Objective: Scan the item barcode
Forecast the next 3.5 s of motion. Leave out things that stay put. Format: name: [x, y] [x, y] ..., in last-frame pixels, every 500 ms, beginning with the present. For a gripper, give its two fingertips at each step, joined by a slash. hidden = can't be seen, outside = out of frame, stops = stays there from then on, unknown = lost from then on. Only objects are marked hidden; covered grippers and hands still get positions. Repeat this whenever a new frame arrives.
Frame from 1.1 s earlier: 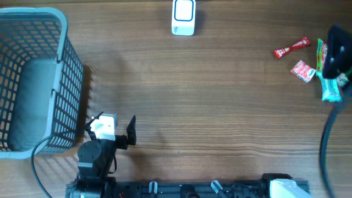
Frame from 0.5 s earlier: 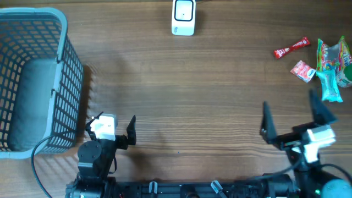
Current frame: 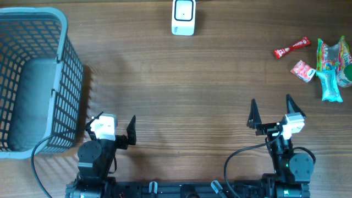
robot's left gripper: [106, 112]/[134, 116] [106, 112]/[134, 116] [101, 100]/[131, 106] stops

